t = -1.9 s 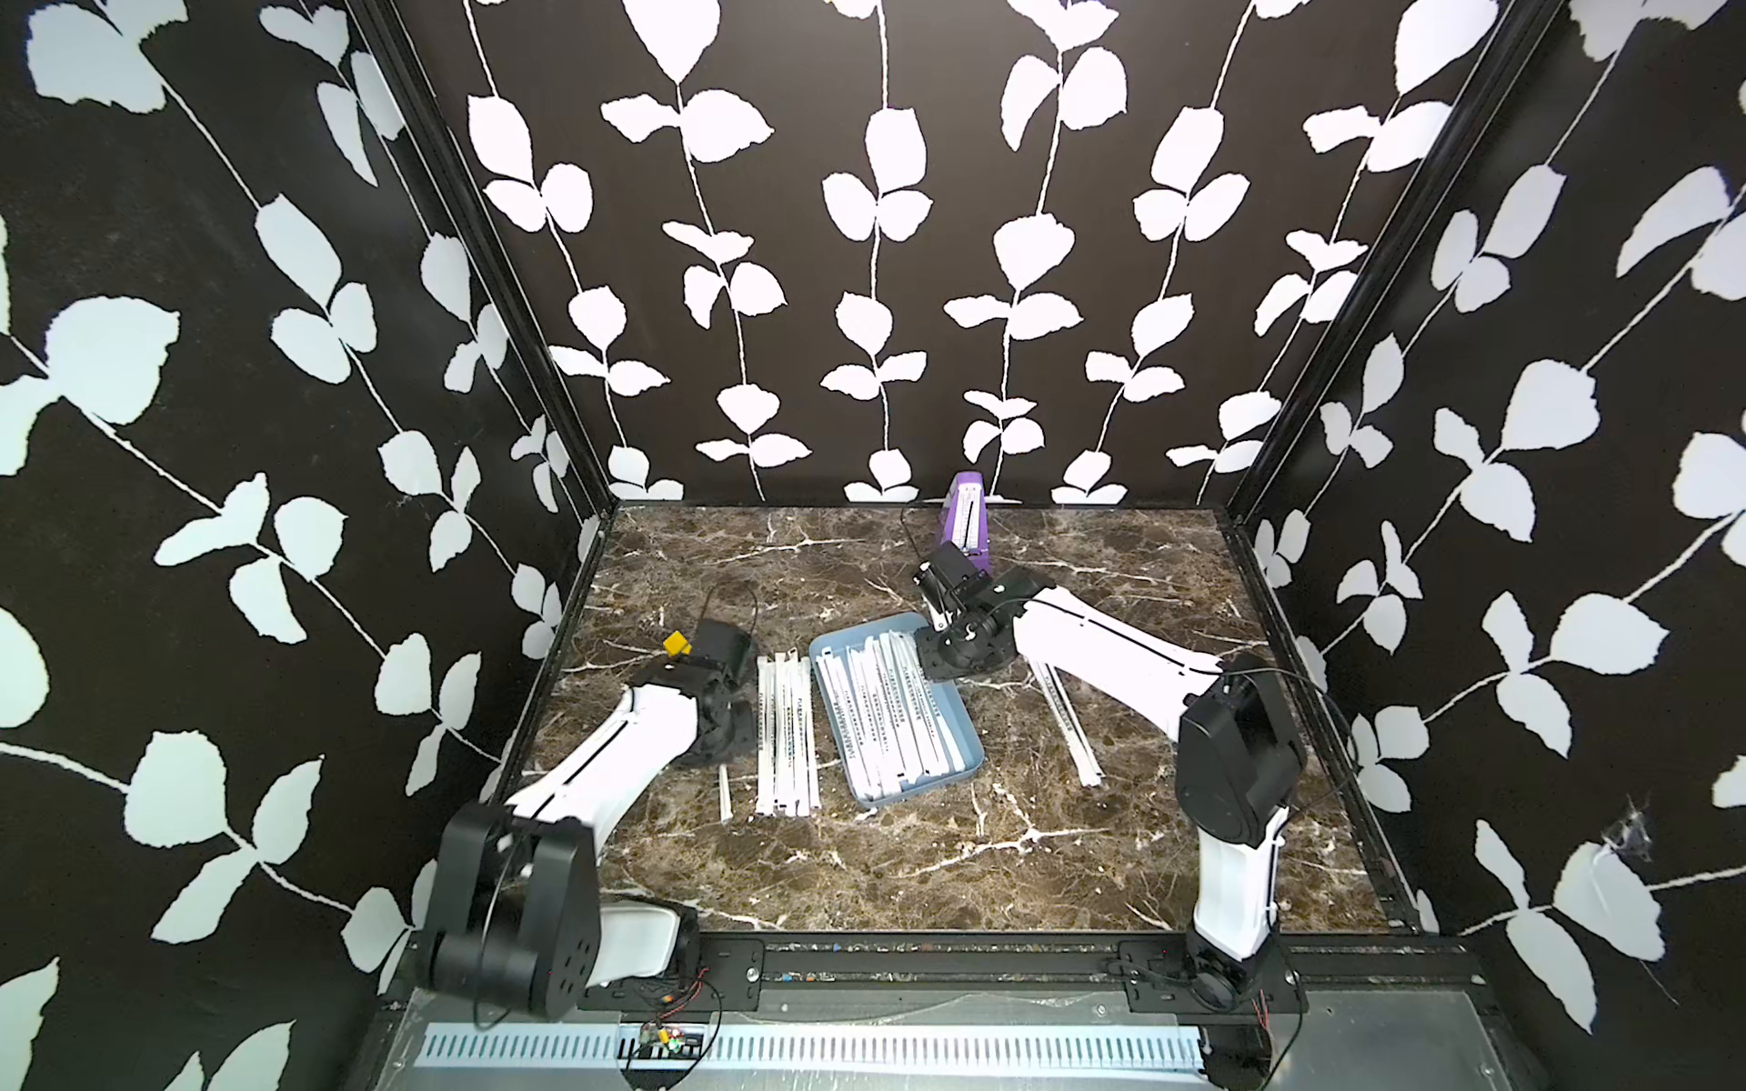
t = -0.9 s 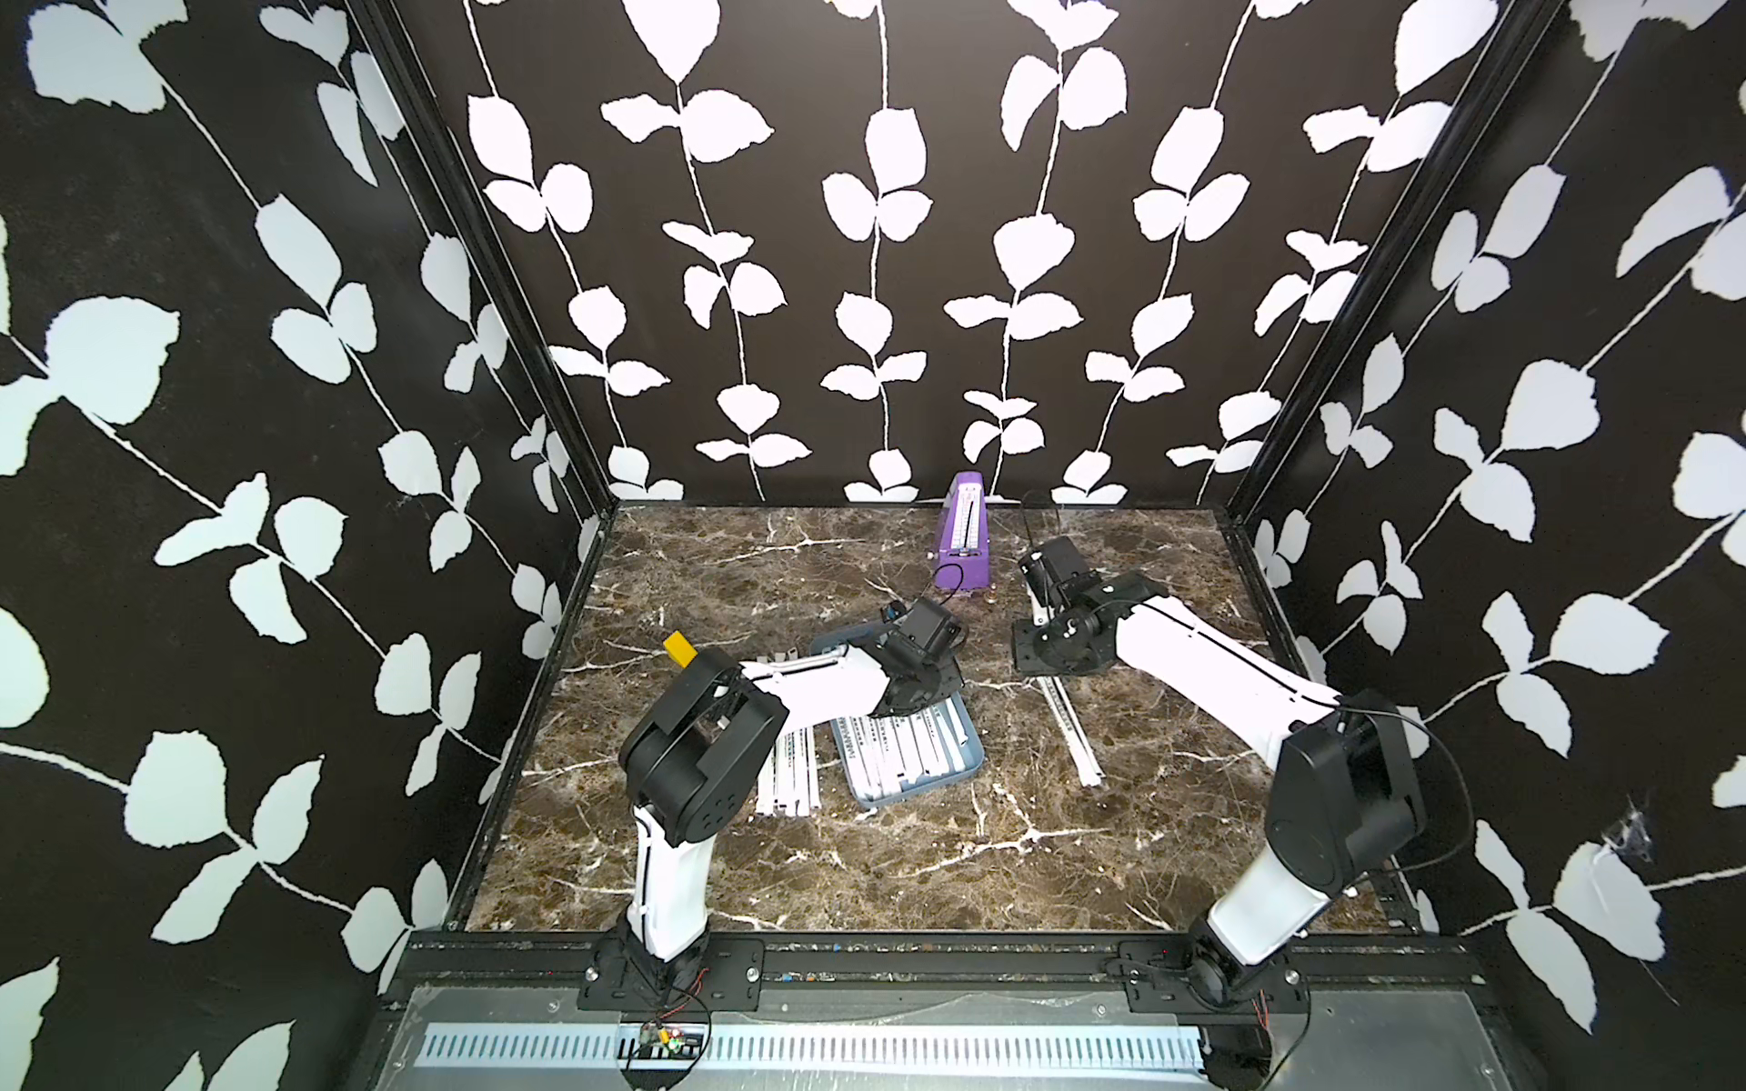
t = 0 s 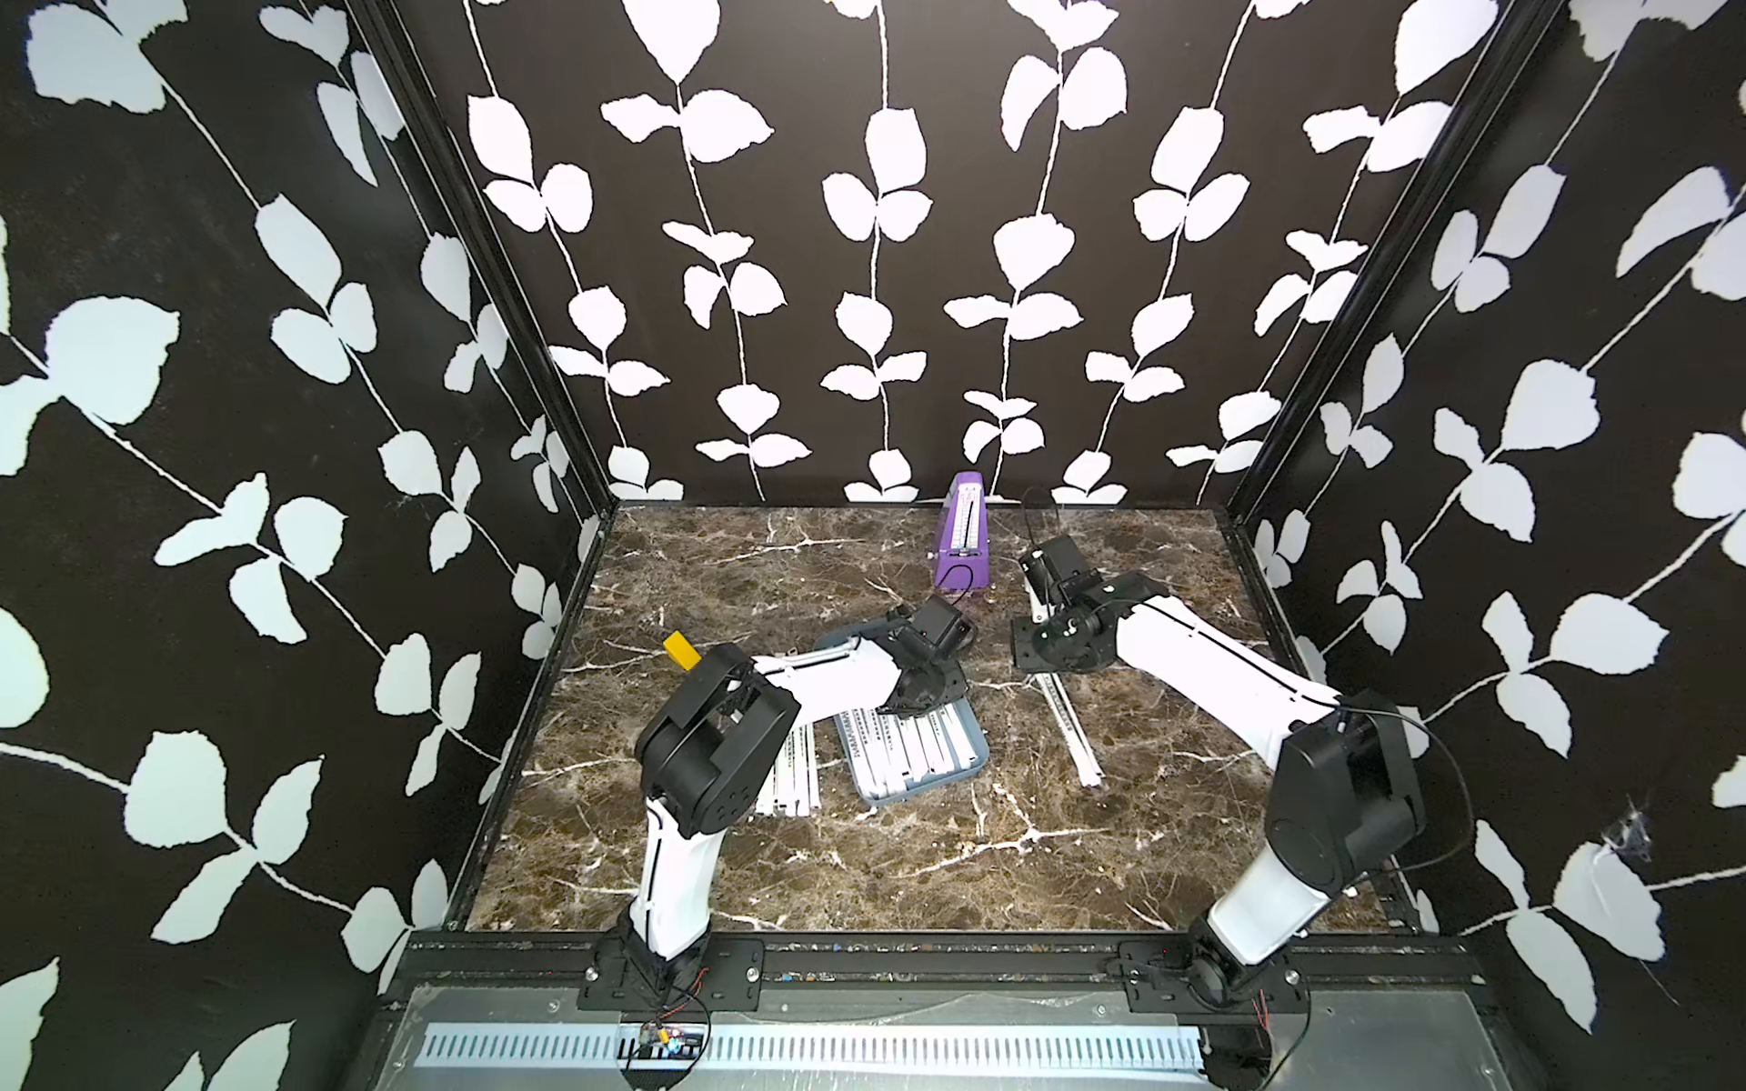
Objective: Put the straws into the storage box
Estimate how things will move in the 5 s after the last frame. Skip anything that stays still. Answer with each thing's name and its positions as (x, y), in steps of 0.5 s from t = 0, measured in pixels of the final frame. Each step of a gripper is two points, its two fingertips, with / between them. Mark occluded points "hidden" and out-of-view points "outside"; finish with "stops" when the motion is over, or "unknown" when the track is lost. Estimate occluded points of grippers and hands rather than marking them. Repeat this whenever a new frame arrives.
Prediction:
paper-wrapped straw: (1056, 712) (1056, 712) (1056, 712) (1051, 712) (939, 673) (863, 709) (849, 724) stops
paper-wrapped straw: (764, 734) (764, 734) (764, 734) (764, 734) (764, 734) (764, 734) (764, 734) (764, 734) (764, 734) (764, 734) (780, 692)
robot's left gripper: (935, 695)/(952, 687) (828, 624)/(886, 622) (740, 683)/(804, 678) (745, 684)/(808, 678) (721, 709)/(775, 702) (721, 720)/(773, 709) (727, 728)/(774, 718) (727, 740)/(748, 734) (754, 734)/(768, 732) stops
robot's right gripper: (1023, 657)/(1036, 657) (1064, 702)/(1075, 701) (1058, 718)/(1061, 717) (1055, 718)/(1057, 718) (967, 692)/(967, 692) (856, 726)/(856, 726) (849, 740)/(851, 740) (845, 719)/(861, 719) (877, 711)/(892, 711) stops

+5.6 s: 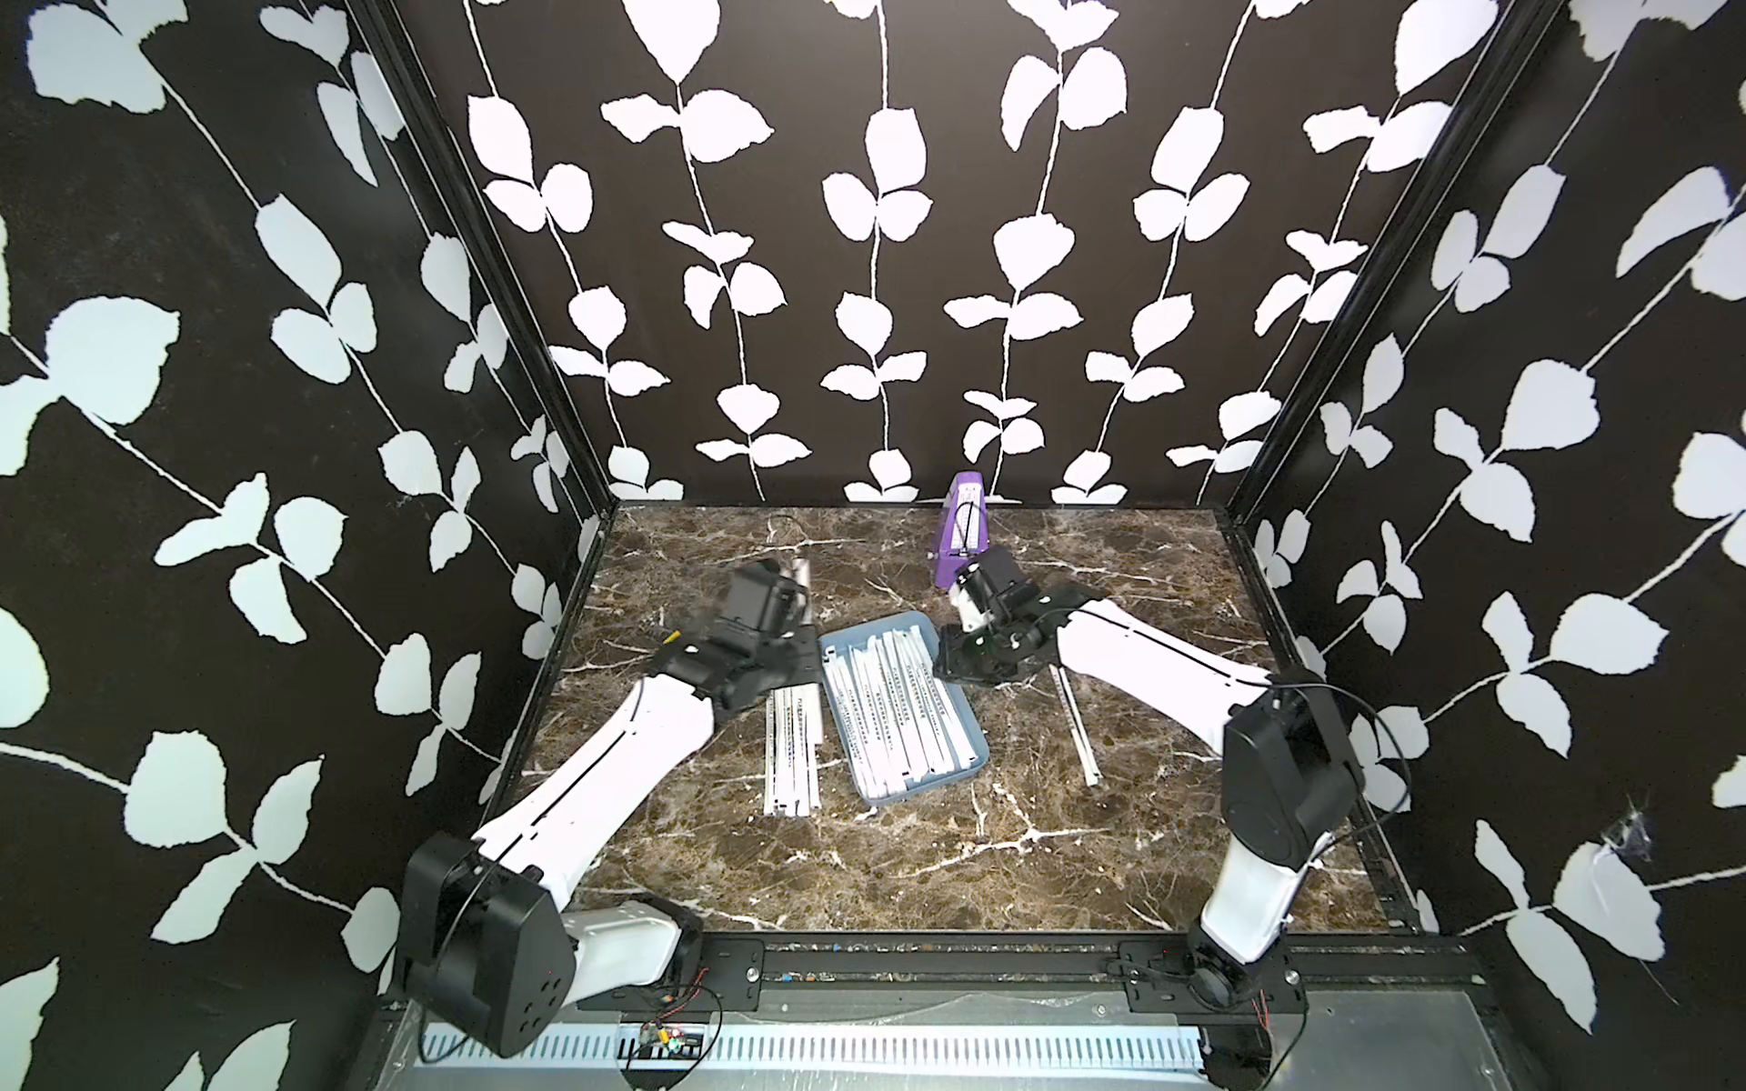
paper-wrapped straw: (799, 641) (868, 700) (863, 719) stops
paper-wrapped straw: (1067, 712) (1067, 712) (1067, 712) (1067, 712) (1067, 712) (1067, 712) (1067, 712) (1066, 712) (1040, 707) (921, 685) (865, 701)
robot's left gripper: (805, 653)/(805, 653) (881, 693)/(881, 693) (860, 721)/(860, 721) (849, 725)/(859, 722) (845, 719)/(853, 716) (846, 731)/(857, 726) (767, 649)/(831, 646) (745, 675)/(809, 669) (749, 677)/(811, 672) (757, 718)/(807, 712) (755, 729)/(806, 722)
robot's right gripper: (932, 675)/(948, 676) (951, 680)/(967, 682) (946, 676)/(961, 678) (945, 676)/(960, 678) (951, 675)/(966, 677) (954, 675)/(969, 676) (1053, 713)/(1068, 711) (1062, 724)/(1075, 721) (1057, 724)/(1058, 724) (942, 684)/(942, 684) (876, 728)/(876, 728)

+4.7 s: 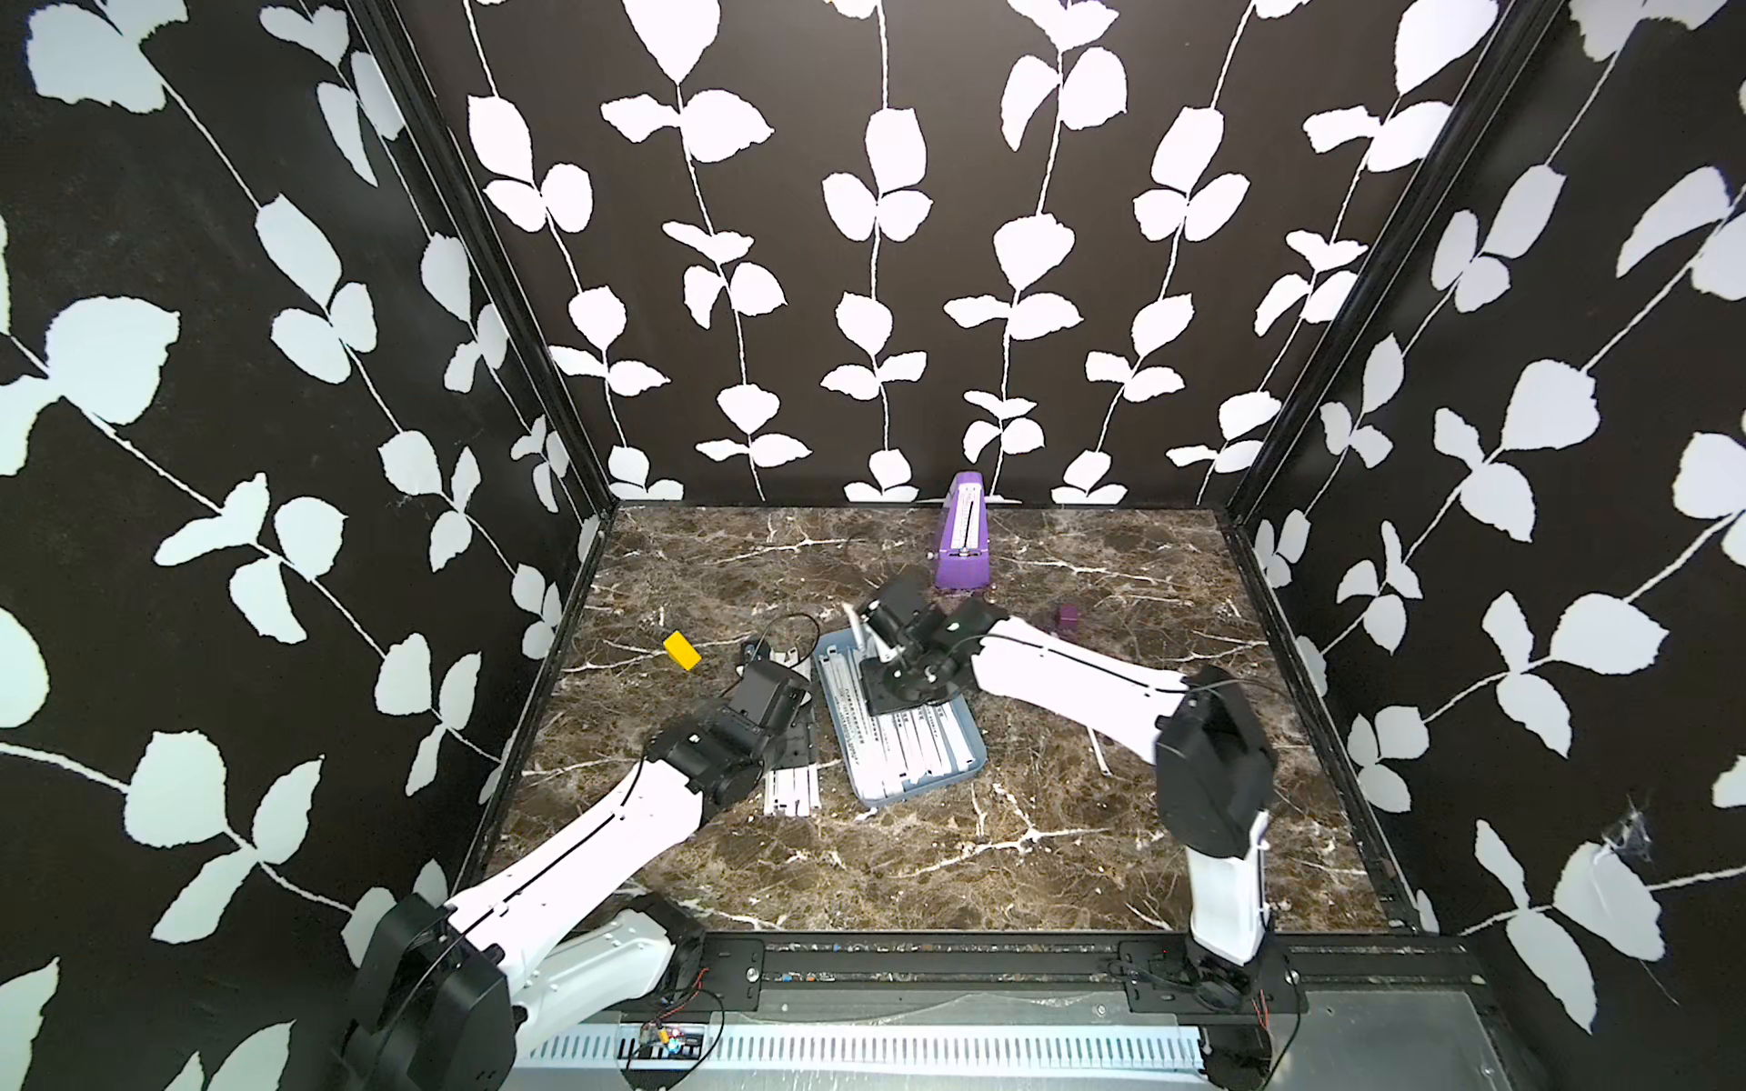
paper-wrapped straw: (873, 676) (859, 717) stops
paper-wrapped straw: (1078, 704) (1078, 704) (1078, 704) (1078, 704) (1078, 704) (1056, 704) (984, 695) (919, 700) (878, 720) stops
robot's left gripper: (756, 730)/(806, 724) (758, 733)/(808, 726) (760, 731)/(810, 724) (762, 695)/(812, 692) (885, 726)/(928, 742) (887, 720)/(931, 736) (819, 693)/(866, 699) (782, 709)/(829, 708) (772, 716)/(818, 713) (753, 731)/(772, 729) (759, 746)/(774, 746)
robot's right gripper: (878, 697)/(878, 697) (872, 729)/(872, 729) (865, 733)/(873, 731) (919, 667)/(934, 666) (1074, 700)/(1097, 701) (1074, 709)/(1080, 709) (982, 708)/(982, 708) (880, 707)/(880, 707) (883, 728)/(890, 726) (885, 692)/(900, 690) (902, 706)/(918, 704)

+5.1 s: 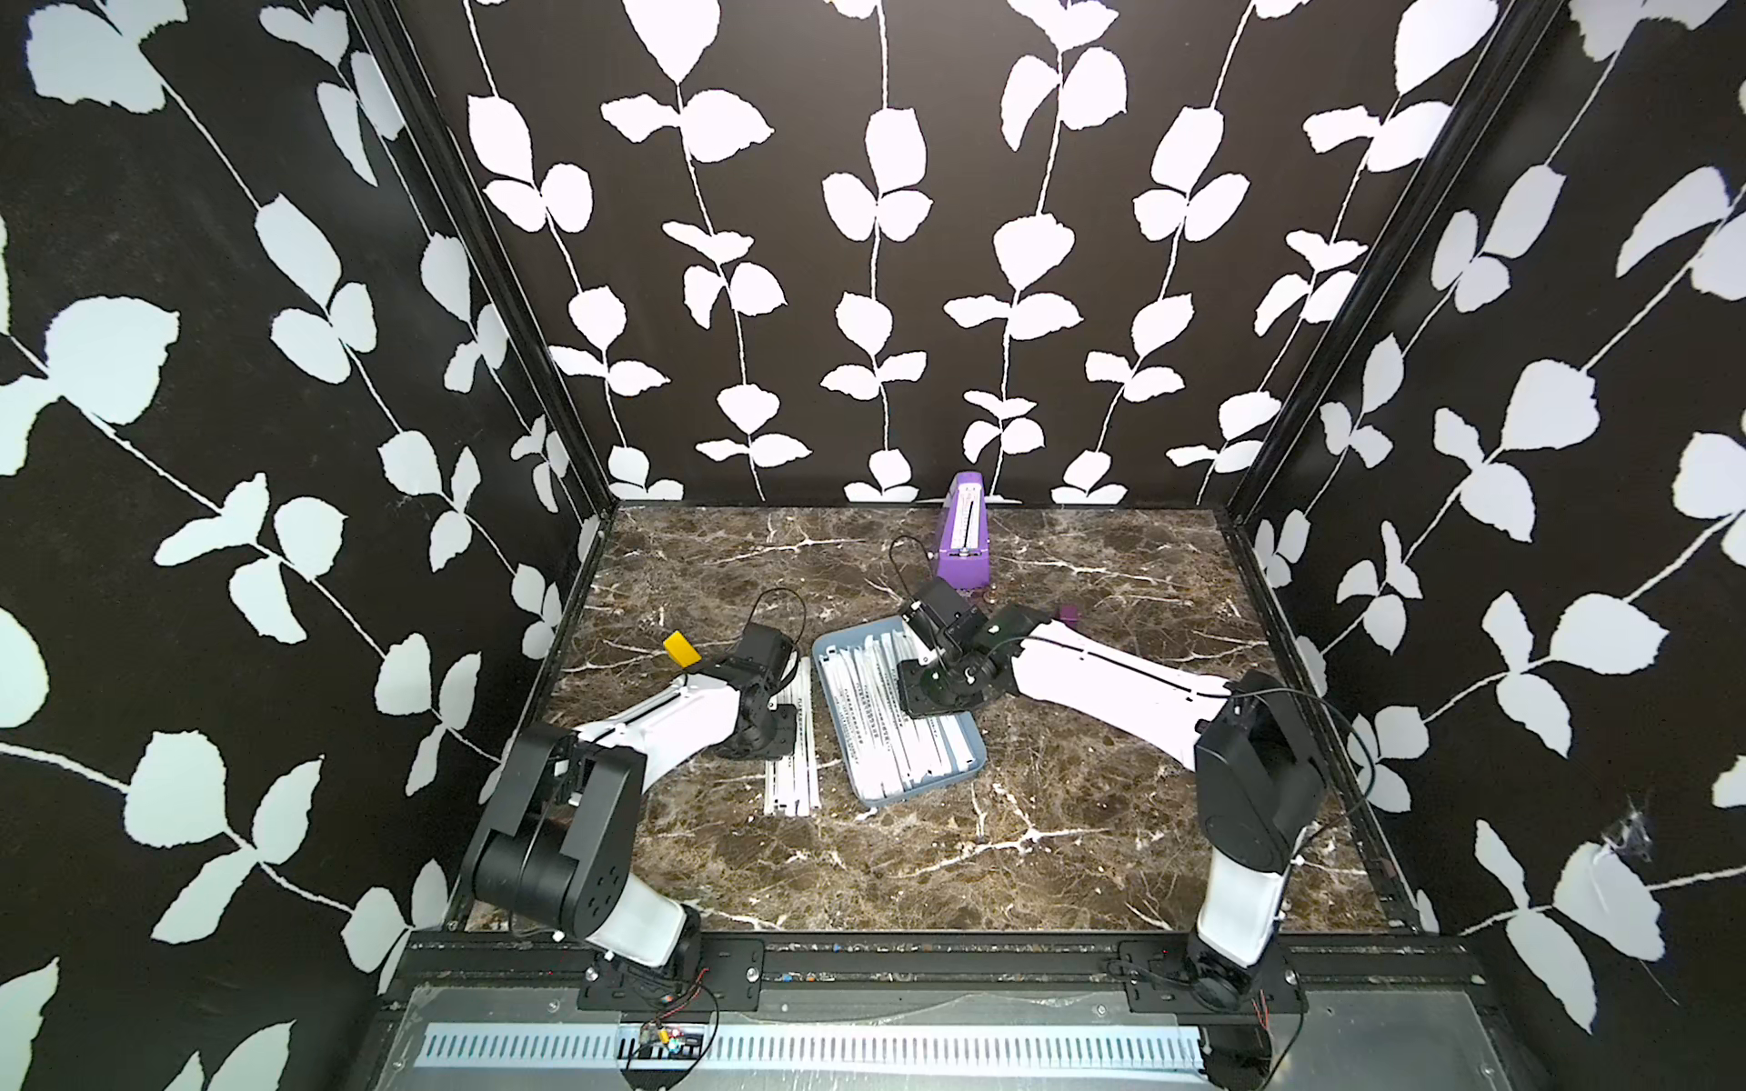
paper-wrapped straw: (769, 736) (767, 734) (745, 726) (805, 657) (873, 701) stops
robot's left gripper: (760, 746)/(774, 746) (766, 741)/(769, 741) (742, 730)/(743, 730) (815, 672)/(816, 672) (874, 697)/(875, 697) (878, 710)/(883, 708) (852, 696)/(884, 682) (755, 653)/(806, 649) (758, 721)/(780, 722) (783, 729)/(795, 728) (753, 743)/(767, 743)
robot's right gripper: (902, 706)/(918, 704) (902, 703)/(918, 702) (901, 701)/(916, 699) (931, 680)/(946, 680) (975, 686)/(991, 687) (969, 685)/(984, 686) (953, 691)/(968, 691) (921, 699)/(945, 696) stops

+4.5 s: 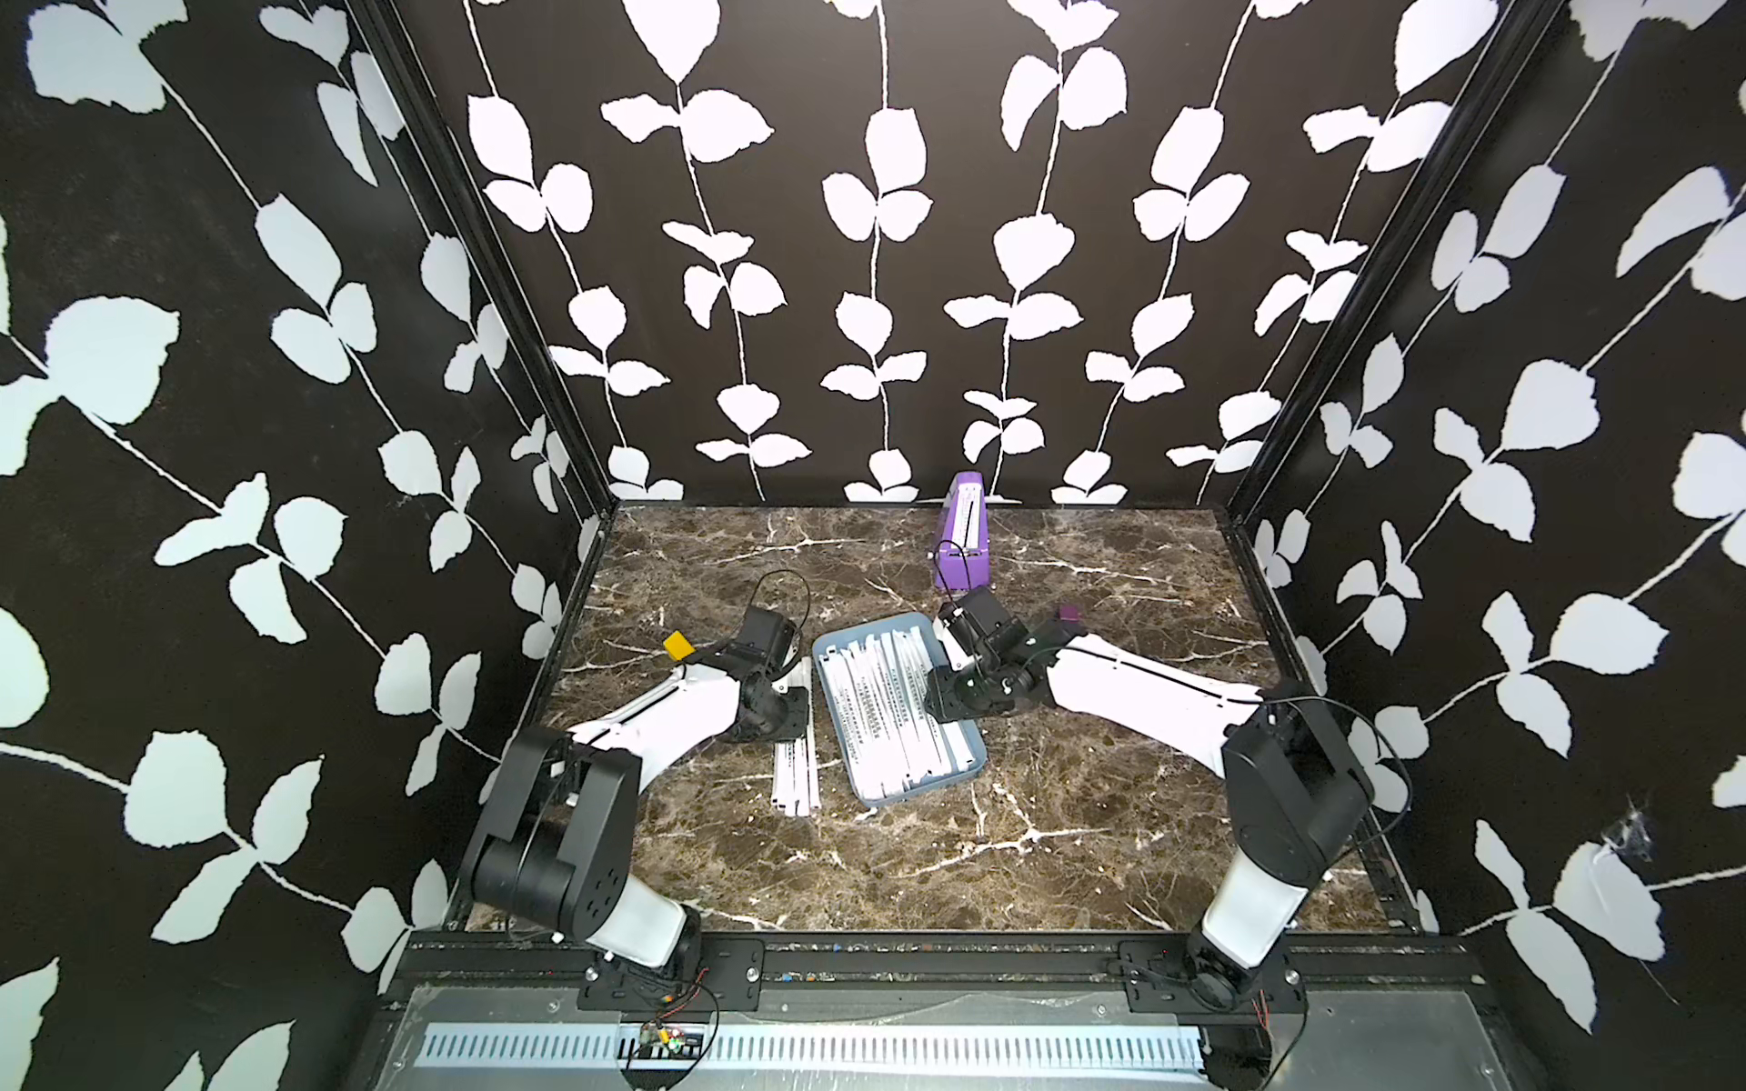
paper-wrapped straw: (791, 736) (791, 736) (791, 736) (791, 736) (786, 736) (810, 709) (854, 663) (898, 690) (901, 702) stops
robot's left gripper: (783, 729)/(795, 728) (753, 743)/(767, 743) (769, 735)/(784, 735) (779, 721)/(796, 720) (780, 729)/(793, 729) (779, 726)/(780, 726) (853, 659)/(853, 659) (899, 684)/(900, 684) (895, 703)/(909, 698) (843, 651)/(884, 645) (770, 724)/(790, 726)
robot's right gripper: (926, 708)/(952, 704) (925, 710)/(949, 707) (922, 714)/(946, 712) (922, 715)/(946, 712) (923, 716)/(947, 713) (924, 717)/(948, 713) (973, 667)/(996, 668) (981, 680)/(1005, 682) (973, 675)/(996, 677) (934, 702)/(955, 701) (874, 719)/(885, 717)

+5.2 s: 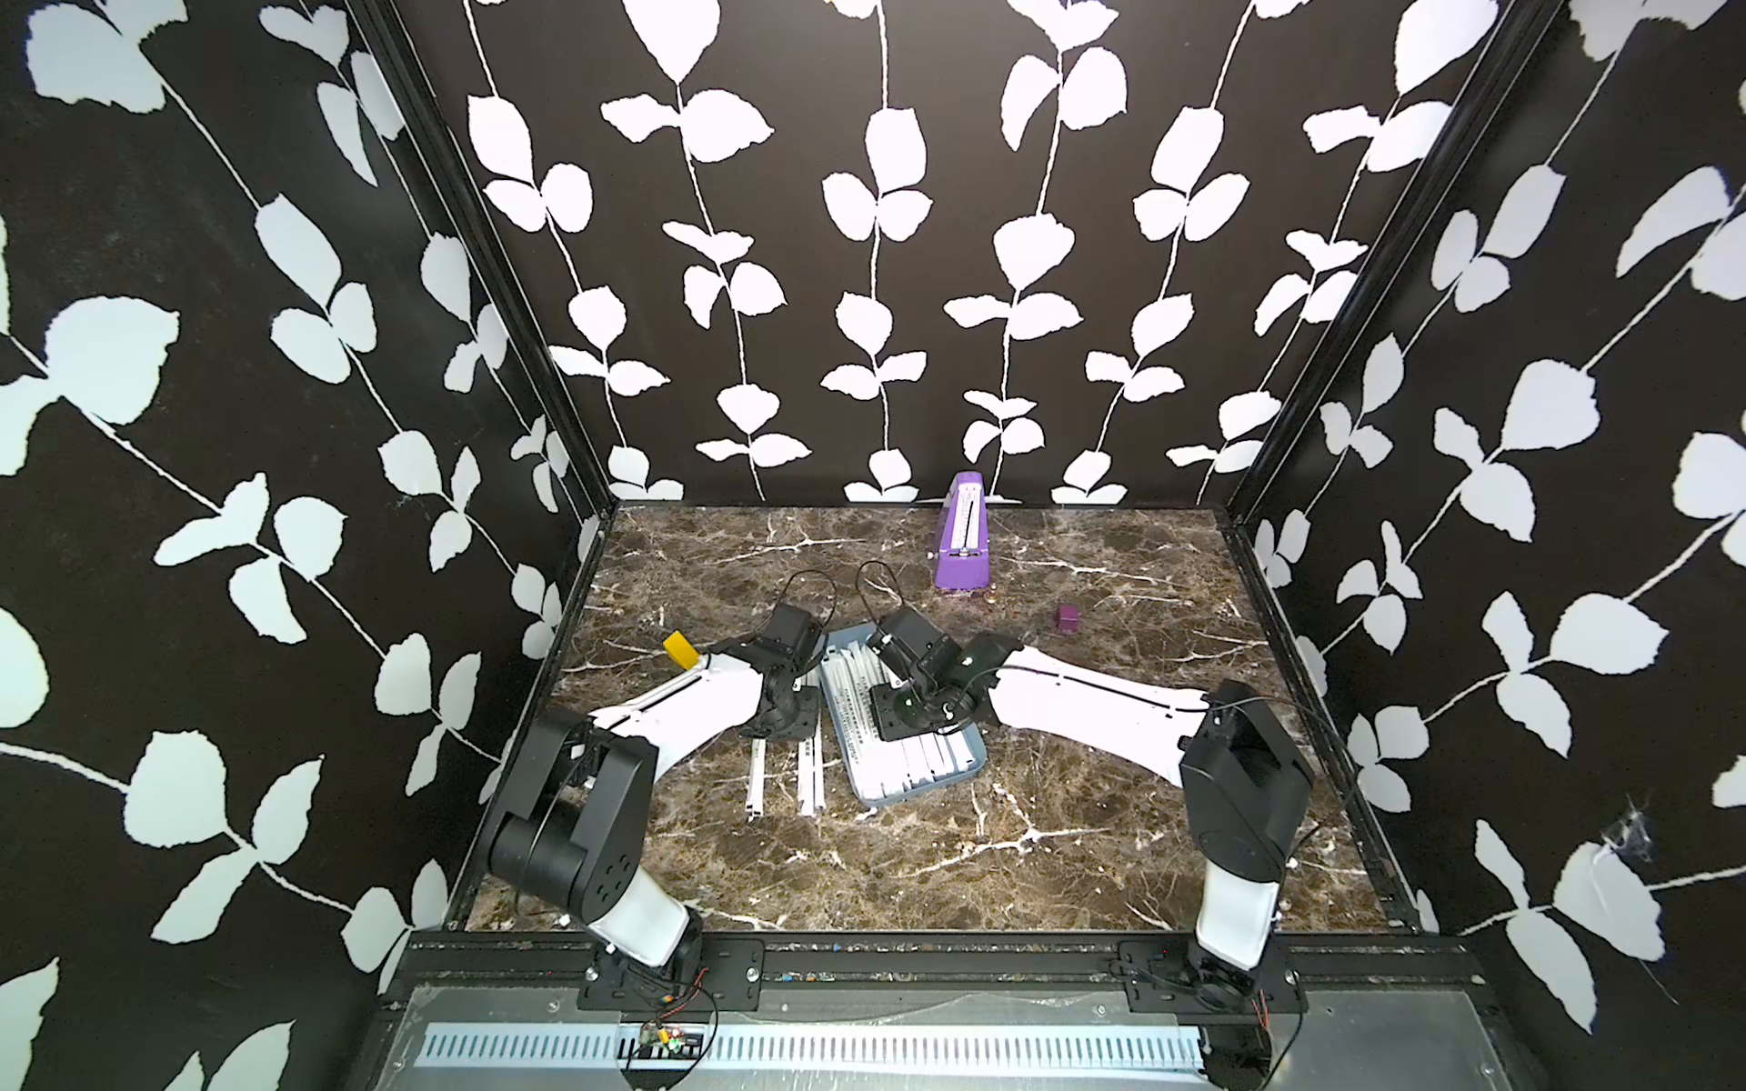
paper-wrapped straw: (805, 736) (802, 736) (791, 736) (791, 736) (794, 736) (794, 736) (787, 732) (840, 708) (908, 679) (910, 693) (911, 701)
robot's left gripper: (778, 725)/(797, 726) (790, 718)/(809, 719) (766, 719)/(783, 720) (782, 723)/(797, 723) (785, 726)/(798, 726) (787, 721)/(801, 722) (792, 722)/(792, 722) (829, 664)/(830, 664) (910, 662)/(911, 662) (919, 682)/(932, 678) (871, 646)/(905, 638)
robot's right gripper: (880, 722)/(891, 719) (882, 724)/(894, 721) (882, 725)/(895, 722) (882, 728)/(895, 724) (882, 727)/(895, 724) (882, 727)/(895, 723) (885, 722)/(898, 719) (951, 681)/(964, 680) (982, 676)/(995, 676) (980, 681)/(993, 681) (953, 693)/(965, 692)

